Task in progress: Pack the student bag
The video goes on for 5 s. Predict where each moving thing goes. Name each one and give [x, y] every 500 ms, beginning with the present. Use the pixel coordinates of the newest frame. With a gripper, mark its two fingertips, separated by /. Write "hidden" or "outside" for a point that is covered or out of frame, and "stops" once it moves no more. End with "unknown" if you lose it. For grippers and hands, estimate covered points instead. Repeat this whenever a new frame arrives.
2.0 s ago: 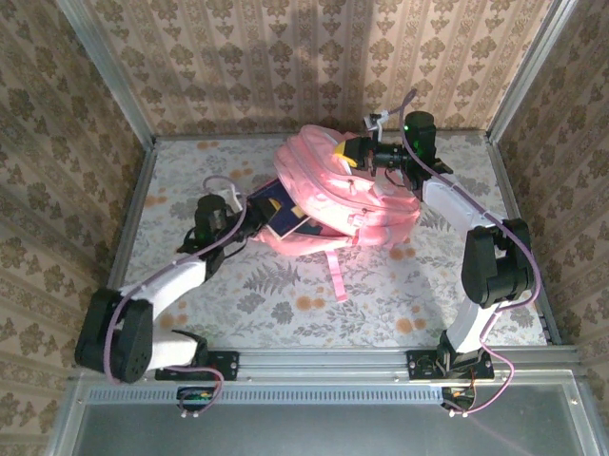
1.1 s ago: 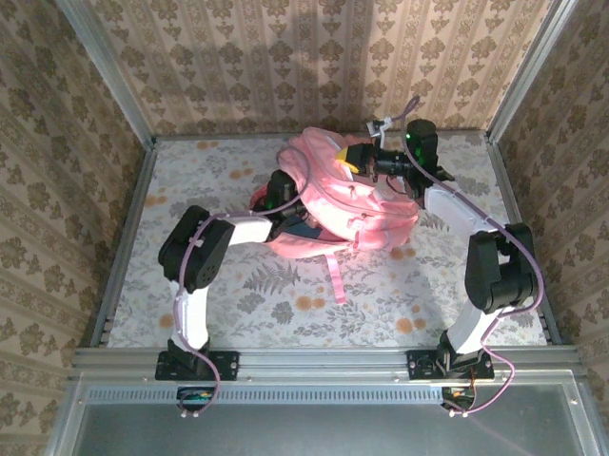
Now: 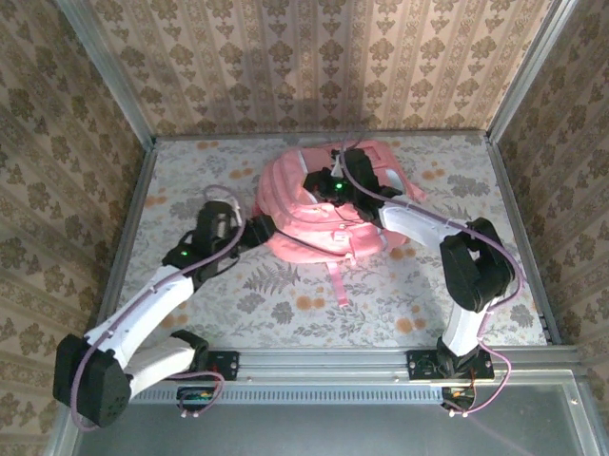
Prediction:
robot's left gripper: [259, 229]/[273, 223] [303, 261]/[320, 263] [342, 264]/[362, 268] [343, 269]/[360, 271] [342, 265]/[343, 265] [334, 266]/[335, 266] [338, 270]/[339, 271] [341, 271]/[342, 272] [341, 270]/[341, 270] [337, 268]/[337, 269] [332, 269]/[336, 271]
robot's right gripper: [304, 182]/[305, 182] [319, 170]/[330, 175] [393, 179]/[400, 184] [407, 203]/[413, 208] [399, 206]/[404, 210] [388, 213]/[395, 218] [365, 243]/[379, 265] [362, 248]/[366, 258] [363, 249]/[363, 250] stops

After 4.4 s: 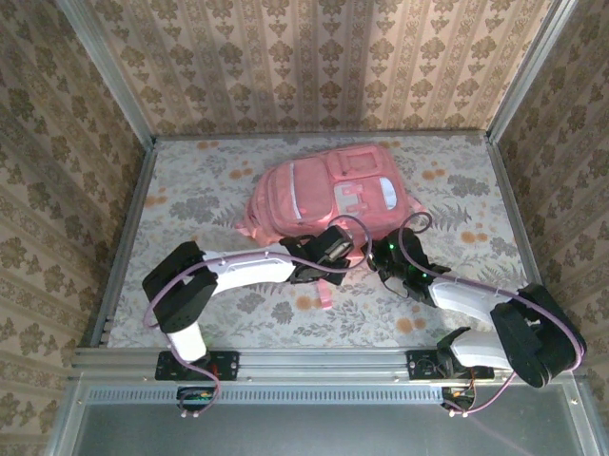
robot's left gripper: [337, 269]/[338, 269] [333, 269]/[335, 270] [329, 263]/[344, 270] [323, 257]/[343, 265] [331, 261]/[349, 268] [334, 252]/[344, 256] [337, 253]/[337, 253] [332, 252]/[332, 252] [324, 254]/[325, 254] [307, 258]/[308, 258] [297, 264]/[302, 265]
robot's right gripper: [363, 248]/[363, 249] [358, 249]/[359, 250] [361, 246]/[361, 247] [362, 240]/[363, 241] [363, 238]/[363, 239] [364, 236]/[364, 237] [364, 236]/[364, 237] [364, 236]/[365, 237] [364, 236]/[365, 237] [372, 239]/[372, 240] [379, 241]/[379, 242]

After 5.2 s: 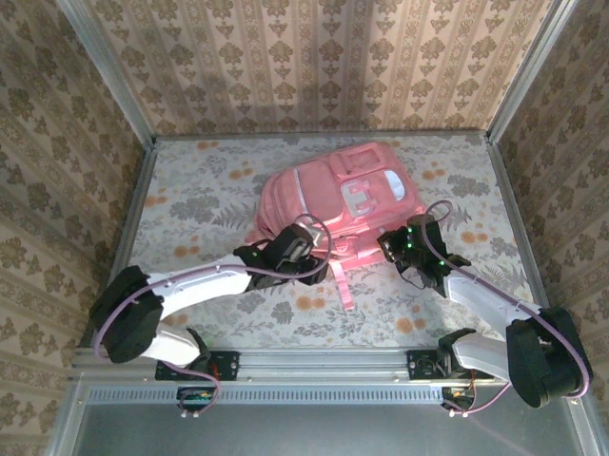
pink backpack: [339, 205] [339, 205] [339, 205] [339, 205] [344, 207] [349, 209] [354, 211] [356, 211] [357, 212] [363, 213] [367, 214]
robot's left gripper: [309, 262]/[323, 268] [320, 254]/[334, 261] [330, 261]/[330, 261] [318, 261]/[319, 261] [303, 262]/[303, 262] [332, 273]/[333, 273] [347, 274]/[347, 274] [349, 274]/[350, 274] [339, 271]/[340, 271] [309, 267]/[310, 267] [311, 272]/[312, 272]
robot's right gripper: [379, 240]/[379, 241] [378, 241]/[378, 242] [377, 241]/[377, 242] [380, 241]/[380, 242] [386, 229]/[391, 236] [379, 239]/[392, 250] [365, 257]/[370, 271] [360, 259]/[361, 260] [369, 259]/[369, 260] [381, 259]/[381, 259] [385, 247]/[392, 256]

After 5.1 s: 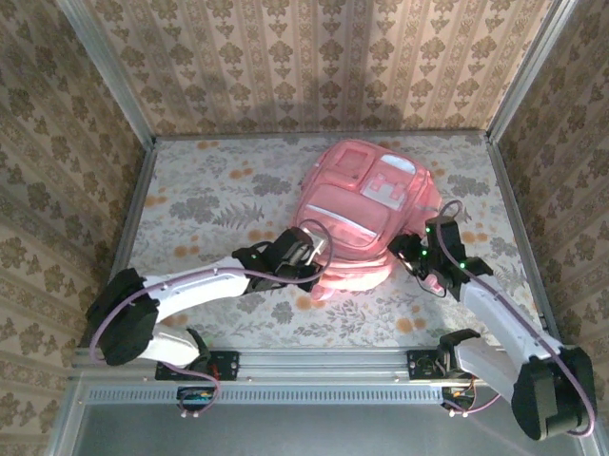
pink backpack: [367, 214] [371, 214] [373, 214] [373, 214] [373, 214] [373, 214] [373, 215] [375, 217] [377, 219] [389, 219] [389, 219]
robot's left gripper: [318, 273]/[319, 273] [356, 275]/[357, 275] [364, 276]/[365, 276] [365, 276]/[365, 277] [365, 277]/[365, 277] [364, 277]/[364, 277] [349, 276]/[350, 277] [324, 271]/[325, 271] [339, 273]/[339, 273] [384, 283]/[384, 283] [385, 285]/[385, 285]
robot's right gripper: [390, 247]/[398, 256] [390, 263]/[396, 273] [375, 260]/[380, 271] [375, 258]/[378, 268] [370, 257]/[374, 269] [374, 265]/[375, 266] [379, 266]/[379, 267] [388, 266]/[388, 267] [408, 253]/[418, 266] [409, 262]/[418, 276] [397, 268]/[402, 282]

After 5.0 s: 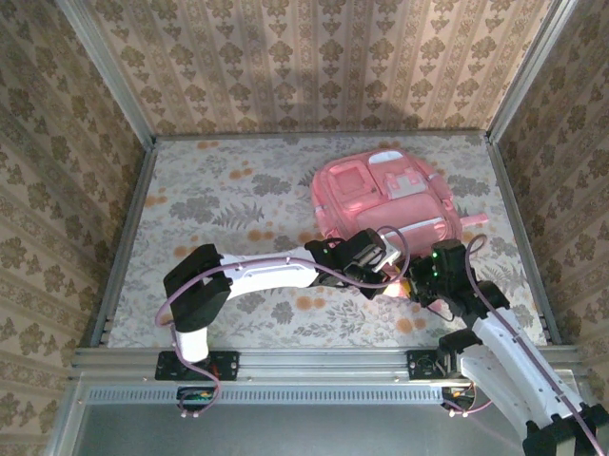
robot's left gripper: [385, 285]/[385, 285] [383, 283]/[383, 284] [371, 278]/[371, 278] [368, 277]/[369, 277] [370, 279]/[370, 279] [369, 284]/[370, 284] [356, 279]/[364, 284] [343, 271]/[357, 281] [360, 272]/[374, 281] [365, 270]/[377, 278] [367, 272]/[368, 273]
robot's right gripper: [397, 269]/[402, 283] [398, 272]/[398, 273] [395, 270]/[396, 270] [393, 270]/[393, 270] [393, 272]/[393, 273] [393, 274]/[393, 275] [393, 271]/[393, 272] [392, 264]/[392, 265] [391, 258]/[391, 259] stops

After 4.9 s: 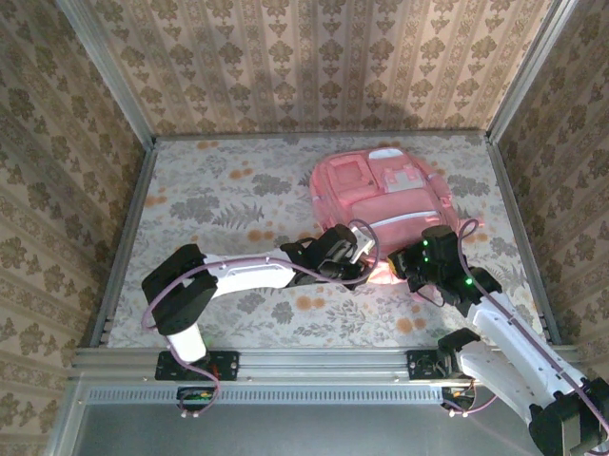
pink backpack: [383, 215] [383, 215] [383, 215] [383, 215] [383, 215] [381, 215] [377, 217] [363, 221] [341, 233] [338, 234] [334, 234]
robot's left gripper: [367, 272]/[368, 273] [361, 273]/[362, 274] [357, 273]/[357, 273] [346, 270]/[347, 270] [331, 261]/[331, 262] [318, 250]/[318, 250] [290, 250]/[307, 250] [235, 231]/[255, 227] [230, 235]/[249, 230] [225, 236]/[247, 231] [222, 233]/[251, 228]
robot's right gripper: [388, 259]/[388, 260] [387, 258]/[387, 258] [388, 258]/[389, 258] [392, 258]/[392, 259] [391, 258]/[391, 259] [388, 264]/[388, 264] [373, 271]/[374, 271] [330, 271]/[331, 271] [312, 289]/[313, 289] [305, 288]/[311, 292] [300, 267]/[323, 276]

